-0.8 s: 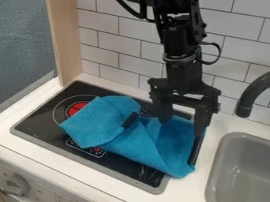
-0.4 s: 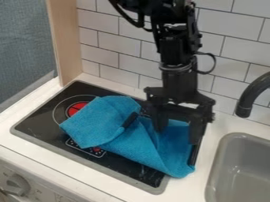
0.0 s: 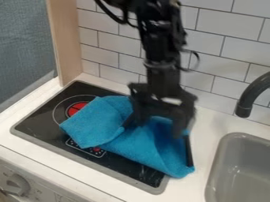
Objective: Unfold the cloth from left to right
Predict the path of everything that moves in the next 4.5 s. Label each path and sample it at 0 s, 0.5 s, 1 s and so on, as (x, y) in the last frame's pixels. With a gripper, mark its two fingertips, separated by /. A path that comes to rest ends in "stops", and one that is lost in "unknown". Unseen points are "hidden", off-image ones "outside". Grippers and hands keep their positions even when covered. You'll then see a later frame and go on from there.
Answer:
blue cloth: (134, 135) (135, 135) (136, 136) (136, 136) (138, 136) (137, 135) (136, 131) (131, 128) (123, 128) (119, 130)
black robot gripper: (142, 126)/(176, 138) (118, 114)/(153, 124) (100, 113)/(135, 120) (103, 127)/(130, 134) (112, 132)/(124, 135) (106, 119)/(117, 122) (92, 101)/(101, 104) (64, 93)/(73, 96) (42, 97)/(50, 99) (34, 99)/(42, 102)

